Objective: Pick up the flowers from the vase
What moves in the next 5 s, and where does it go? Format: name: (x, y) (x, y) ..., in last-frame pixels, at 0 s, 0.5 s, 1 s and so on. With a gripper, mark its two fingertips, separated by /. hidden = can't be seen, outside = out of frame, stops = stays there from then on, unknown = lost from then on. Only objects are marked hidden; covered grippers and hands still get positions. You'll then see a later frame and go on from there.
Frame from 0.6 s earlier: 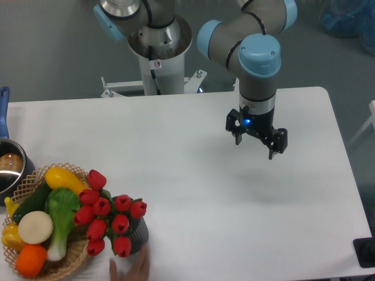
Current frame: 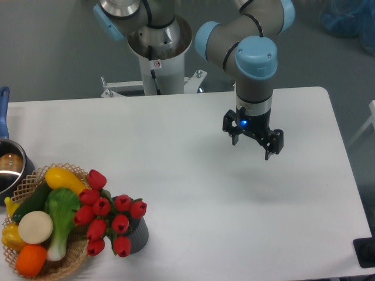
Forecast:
red tulip bouquet: (110, 215) (110, 215) (110, 215) (110, 215) (110, 215) (110, 215) (110, 215) (109, 215) (108, 216) (102, 217) (96, 211)
gripper: (266, 157)/(236, 143) (256, 151)/(227, 138) (243, 153)/(214, 139) (219, 160)/(189, 143) (209, 161)/(178, 141) (177, 172)/(148, 146) (166, 207)/(140, 177) (148, 226)/(125, 194) (128, 228)/(107, 194) (111, 211)/(111, 211) (112, 206)/(112, 206)

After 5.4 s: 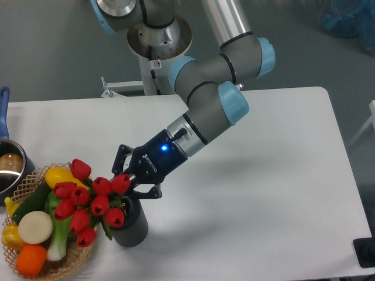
red tulip bouquet: (93, 203) (85, 191) (79, 180) (86, 174) (107, 161) (159, 144) (226, 132) (265, 132) (267, 148) (255, 169) (254, 186)
gripper: (107, 197)/(107, 197) (98, 188)/(98, 188) (92, 180)/(92, 180) (99, 174)/(99, 174) (115, 163)/(115, 163) (161, 148)/(161, 148) (234, 129)/(234, 129) (278, 130)/(278, 130) (269, 144)/(269, 144) (262, 155)/(262, 155) (260, 170)/(260, 170)

